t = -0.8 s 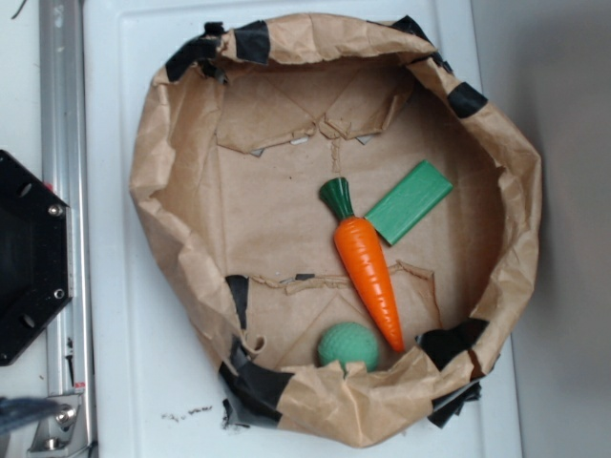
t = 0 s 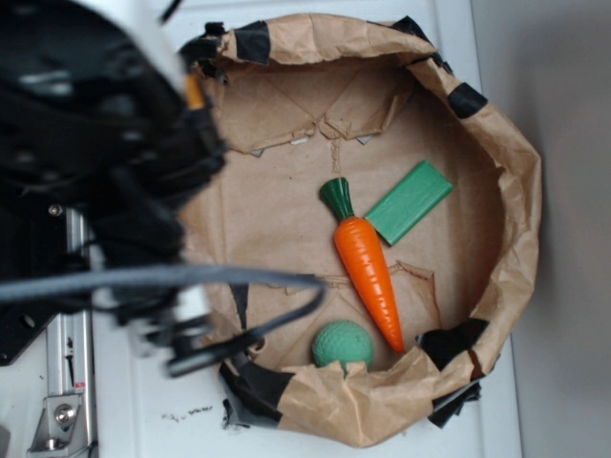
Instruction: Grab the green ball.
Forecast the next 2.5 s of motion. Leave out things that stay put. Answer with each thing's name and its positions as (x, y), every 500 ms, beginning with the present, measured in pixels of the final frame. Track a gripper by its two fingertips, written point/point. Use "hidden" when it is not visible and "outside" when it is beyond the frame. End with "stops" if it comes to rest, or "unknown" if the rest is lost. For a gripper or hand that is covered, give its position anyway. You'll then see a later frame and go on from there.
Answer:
black robot gripper: (158, 198)/(194, 303) (264, 220)/(347, 305) (297, 285)/(361, 342) (319, 321)/(368, 357) (300, 240)/(347, 281) (281, 159)/(326, 206)

